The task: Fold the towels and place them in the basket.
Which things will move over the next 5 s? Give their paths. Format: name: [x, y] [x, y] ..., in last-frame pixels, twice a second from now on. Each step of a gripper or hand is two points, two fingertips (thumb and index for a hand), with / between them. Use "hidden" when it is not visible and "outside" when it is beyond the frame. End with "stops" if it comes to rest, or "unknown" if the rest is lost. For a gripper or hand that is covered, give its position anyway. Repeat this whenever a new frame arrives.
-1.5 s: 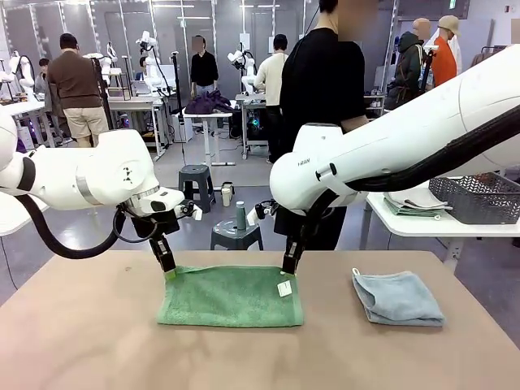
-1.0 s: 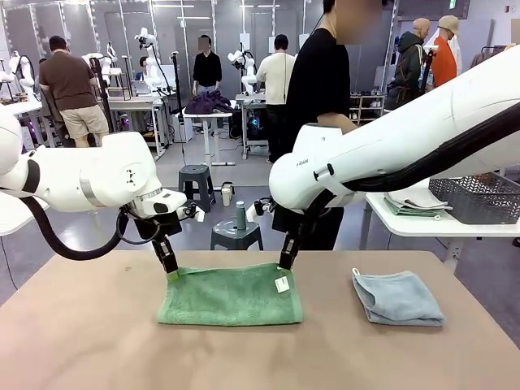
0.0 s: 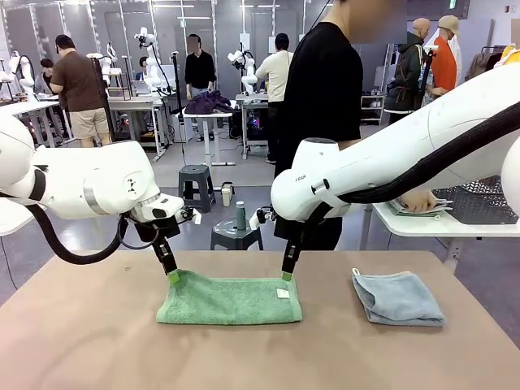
green towel: [229, 300] [229, 300] [229, 300] [229, 300] [229, 300] [229, 300] [229, 300] [231, 299] [233, 299] [245, 298] [289, 293]
stack of folded towels: [416, 202] [417, 202] [418, 203] [418, 203] [412, 200] [406, 197] [401, 195] hidden hidden hidden hidden
hand on the left: [435, 202]/[430, 209] [433, 203]/[429, 212] [432, 205]/[429, 215] [431, 207]/[428, 218] outside outside outside outside outside outside [286, 202]/[288, 210]
robot's left gripper: [176, 280]/[170, 268] [169, 275]/[164, 259] [165, 278]/[151, 270] [135, 289]/[113, 285] [142, 288]/[120, 285] stops
robot's right gripper: [291, 268]/[286, 279] [296, 257]/[288, 277] [301, 267]/[279, 281] [300, 285]/[270, 289] [299, 285]/[269, 290] [307, 291]/[274, 293] [304, 297]/[271, 297] [292, 300]/[284, 300] [287, 298]/[280, 298] [288, 295]/[286, 295] [333, 272]/[330, 272]

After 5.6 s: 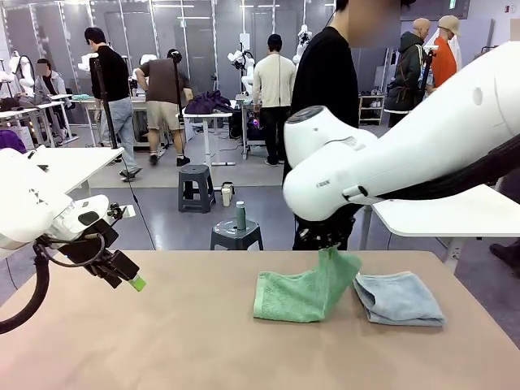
green towel: [307, 291] [294, 294] [288, 294] stops
hand on the left: outside [339, 221]/[331, 227] [325, 227]/[317, 234] outside outside [210, 209]/[206, 217] [215, 219]/[212, 227] [231, 224]/[228, 232] [232, 230]/[227, 238] [217, 232]/[213, 241] [216, 232]/[213, 241]
hand on the right: outside outside outside outside outside [311, 215]/[315, 223] [302, 219]/[306, 227] [309, 231]/[315, 240] [320, 236]/[323, 244] [298, 235]/[300, 243] [298, 231]/[300, 240]
robot's right gripper: [335, 254]/[332, 255] [308, 263]/[305, 264] [285, 272]/[282, 272] [288, 275]/[271, 278] [288, 272]/[265, 276] [288, 267]/[254, 271] [288, 268]/[253, 270] [287, 268]/[252, 270] [287, 267]/[252, 270] [302, 255]/[265, 255] [320, 275]/[286, 265]

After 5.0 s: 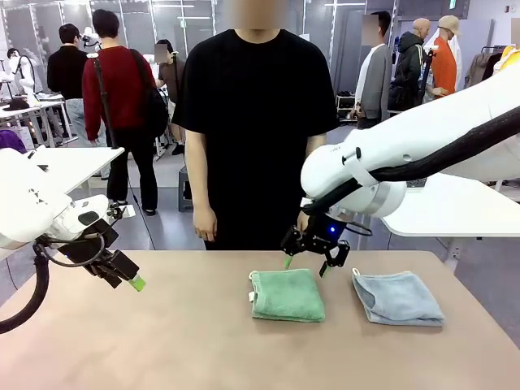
green towel: [288, 296] [288, 296] [287, 296] [287, 296] [282, 296] [280, 296] [279, 296] [280, 295] [322, 281] [357, 273] [381, 269]
robot's right gripper: [320, 275]/[286, 265] [323, 289]/[293, 275] [325, 298]/[297, 283] [320, 300]/[295, 285] [303, 295]/[298, 292] [301, 297]/[298, 295] [298, 295]/[296, 294] [299, 295]/[297, 293] [329, 263]/[327, 262] [361, 251]/[359, 251] [392, 249]/[390, 248]

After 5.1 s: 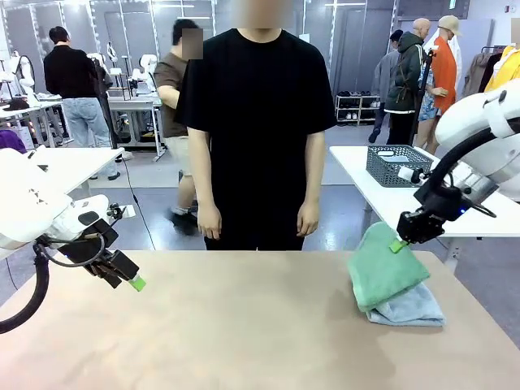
green towel: [385, 269] [389, 277] [392, 284] [393, 286] [393, 286] [393, 286] [393, 286] [393, 286] [399, 286] [423, 286] [422, 175]
light blue towel: [399, 300] [399, 300] [399, 300] [399, 300] [399, 300] [399, 300] [399, 300] [399, 300] [403, 301] [423, 304] [418, 193]
hand on the left: [221, 231]/[218, 240] [220, 231]/[217, 240] [220, 232]/[216, 240] [225, 231]/[222, 240] [236, 227]/[232, 237] [241, 238]/[238, 247] [268, 252]/[261, 260] [303, 252]/[296, 265] [361, 259]/[353, 285] [397, 269]/[386, 295] [423, 187]/[417, 196]
hand on the right: [299, 227]/[299, 236] [298, 228]/[298, 237] [298, 229]/[298, 238] [305, 232]/[305, 241] [318, 237]/[319, 246] [317, 231]/[318, 240] [320, 226]/[321, 234] [336, 224]/[336, 233] [353, 225]/[352, 234] outside [357, 186]/[361, 193]
robot's left gripper: [141, 287]/[120, 284] [141, 287]/[120, 284] [141, 287]/[120, 284] [141, 287]/[120, 284] [141, 287]/[120, 284] [141, 287]/[120, 284] [141, 287]/[120, 284] [137, 272]/[117, 269] [89, 227]/[80, 230] outside outside
robot's right gripper: [396, 252]/[394, 252] [407, 271]/[405, 271] [425, 282]/[405, 279] [430, 276]/[405, 274] [432, 271]/[405, 270] [433, 272]/[405, 271] [433, 272]/[405, 271] [438, 245]/[415, 247] [477, 212]/[471, 212] outside outside

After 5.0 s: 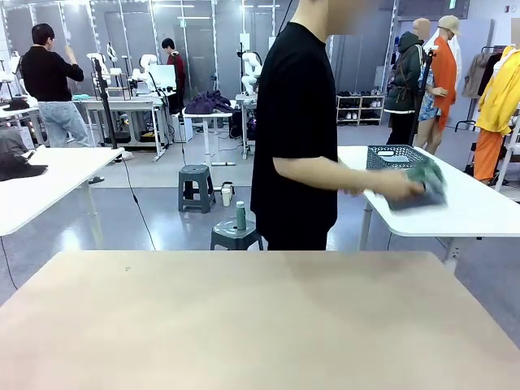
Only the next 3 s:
green towel: [422, 175] [385, 132] [400, 159] stops
light blue towel: [418, 193] [385, 141] [400, 165] stops
hand on the left: [423, 187]/[417, 196] [403, 145]/[396, 153] [362, 189]/[355, 197] [345, 214]/[338, 222] [358, 210]/[350, 218] [352, 216]/[341, 224] [332, 232]/[319, 239]
hand on the right: [357, 186]/[361, 193] [379, 128]/[378, 136] [393, 152]/[401, 157] [399, 148]/[405, 145] [379, 122]/[378, 130] outside outside

